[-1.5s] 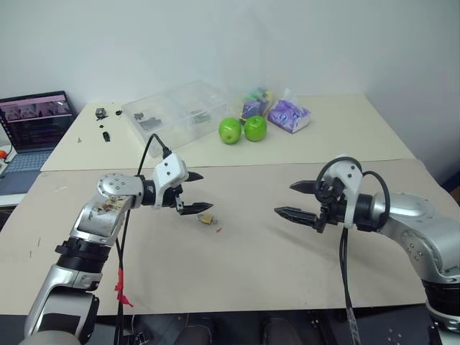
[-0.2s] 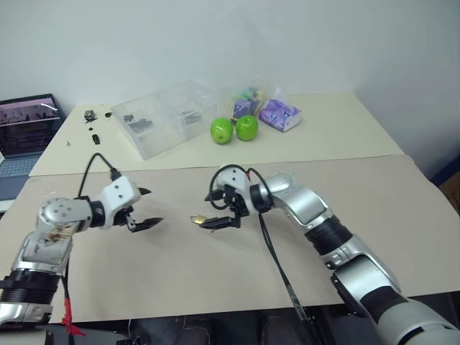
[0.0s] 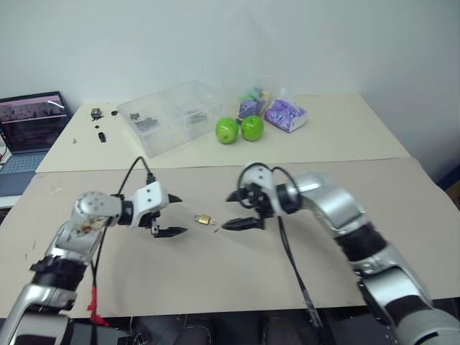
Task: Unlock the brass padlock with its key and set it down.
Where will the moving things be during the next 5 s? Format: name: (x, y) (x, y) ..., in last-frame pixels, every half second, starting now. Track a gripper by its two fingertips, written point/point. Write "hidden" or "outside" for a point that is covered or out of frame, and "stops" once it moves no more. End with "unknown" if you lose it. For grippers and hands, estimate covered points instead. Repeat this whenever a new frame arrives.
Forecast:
brass padlock: (203, 219) (204, 219) (205, 219) (205, 224) (208, 219) (239, 190) (257, 192) (254, 201) (259, 203) stops
small silver key: (212, 222) (213, 222) (214, 221) (213, 225) (218, 221) (247, 191) (267, 193) (264, 204) (270, 206) stops
left gripper: (183, 201)/(188, 229) (193, 206)/(195, 230) (203, 211)/(201, 231) (210, 219)/(207, 231) (213, 215)/(211, 225) (244, 185)/(241, 197) (262, 188)/(260, 200) (259, 198)/(256, 209) (264, 199)/(262, 211) stops
right gripper: (226, 201)/(221, 226) (253, 198)/(244, 223) (281, 195)/(268, 220) (302, 193)/(286, 217) (300, 193)/(284, 218) (287, 186)/(271, 212) (275, 181)/(262, 214) (282, 183)/(273, 216) (275, 197)/(272, 207) stops

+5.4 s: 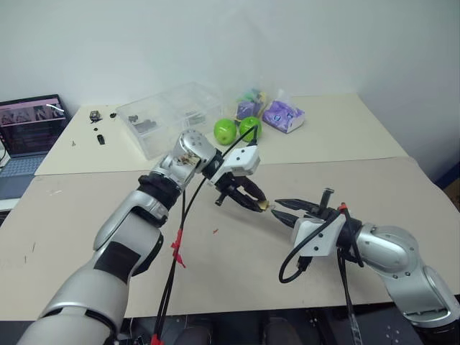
brass padlock: (261, 204) (262, 205) (262, 206) (263, 207) (263, 208) (262, 206) (263, 206) (266, 203) (266, 203) (267, 203) (270, 199)
small silver key: (271, 207) (272, 207) (272, 208) (273, 208) (273, 210) (272, 209) (273, 210) (277, 205) (276, 205) (277, 206) (280, 202)
left gripper: (266, 200)/(262, 212) (267, 201)/(263, 213) (267, 201)/(264, 213) (268, 203)/(264, 215) (268, 203)/(264, 215) (267, 202)/(264, 214) (268, 202)/(264, 214) (271, 198)/(267, 211) (271, 198)/(268, 211) (272, 199)/(269, 211) (275, 195)/(272, 207)
right gripper: (275, 201)/(271, 210) (272, 203)/(270, 209) (271, 205)/(270, 208) (272, 206)/(270, 210) (272, 211)/(270, 217) (273, 208)/(271, 214) (275, 202)/(270, 218) (273, 200)/(269, 216) (274, 202)/(272, 206) (275, 203)/(274, 207) (278, 199)/(276, 204)

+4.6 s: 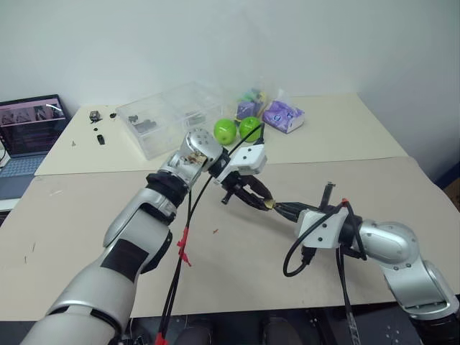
brass padlock: (267, 203) (270, 198) (273, 193) (275, 190) (276, 190) (284, 188) (284, 188) (276, 194) (269, 199) stops
small silver key: (277, 206) (280, 201) (283, 196) (285, 193) (287, 193) (296, 191) (295, 191) (287, 197) (280, 202) (279, 203) hidden
left gripper: (272, 199)/(270, 211) (275, 194)/(272, 206) (278, 189)/(275, 201) (281, 186)/(278, 198) (282, 186)/(279, 199) (289, 184)/(286, 197) (289, 184)/(286, 197) (281, 190)/(278, 202) (273, 196)/(270, 207) stops
right gripper: (275, 203)/(274, 208) (278, 198)/(277, 202) (281, 193)/(279, 197) (286, 187)/(283, 195) (300, 171)/(289, 198) (289, 174)/(282, 207) (283, 177)/(277, 210) (281, 179)/(275, 212) (279, 181)/(272, 214) (275, 185)/(270, 210) (268, 197)/(267, 206)

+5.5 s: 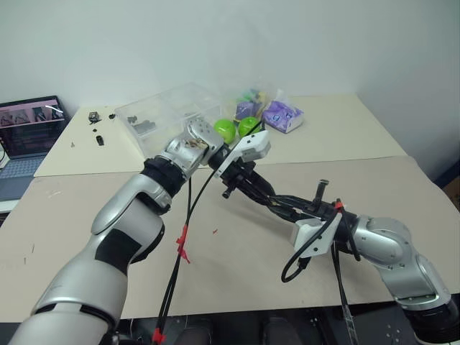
brass padlock: (269, 199) (267, 198) (270, 193) (274, 186) (278, 180) (276, 180) (279, 178) (281, 174) (283, 172) (287, 168) (275, 185)
small silver key: hidden (278, 201) (281, 196) (286, 190) (290, 184) (288, 183) (291, 181) (293, 177) (295, 176) (300, 170) (287, 187)
left gripper: (275, 196)/(272, 207) (280, 192)/(270, 219) (277, 185)/(270, 204) (275, 180)/(270, 191) (272, 175)/(270, 178) (272, 172)/(270, 176) (275, 172)/(272, 176) (275, 170)/(273, 174) (275, 170)/(272, 174) (274, 174)/(272, 178) (246, 173)/(245, 192)
right gripper: (268, 197)/(267, 206) (267, 194)/(265, 203) (271, 188)/(269, 197) (275, 182)/(273, 190) (279, 175)/(277, 184) (277, 175)/(275, 184) (281, 172)/(278, 182) (282, 168)/(280, 178) (285, 167)/(282, 177) (290, 162)/(287, 171) (277, 179)/(274, 188)

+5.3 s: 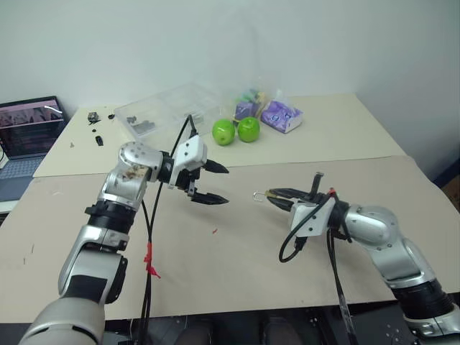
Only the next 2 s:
brass padlock: (267, 195) (254, 209) (253, 217) (258, 220) (261, 221)
small silver key: (280, 197) hidden hidden (272, 220) (272, 220)
left gripper: (229, 172)/(229, 201) (224, 174)/(223, 205) (221, 187)/(219, 218) (225, 193)/(221, 224) (229, 192)/(226, 223)
right gripper: (269, 190)/(267, 198) (255, 204)/(254, 212) (252, 212)/(252, 219) (271, 209)/(274, 228) (293, 208)/(294, 236)

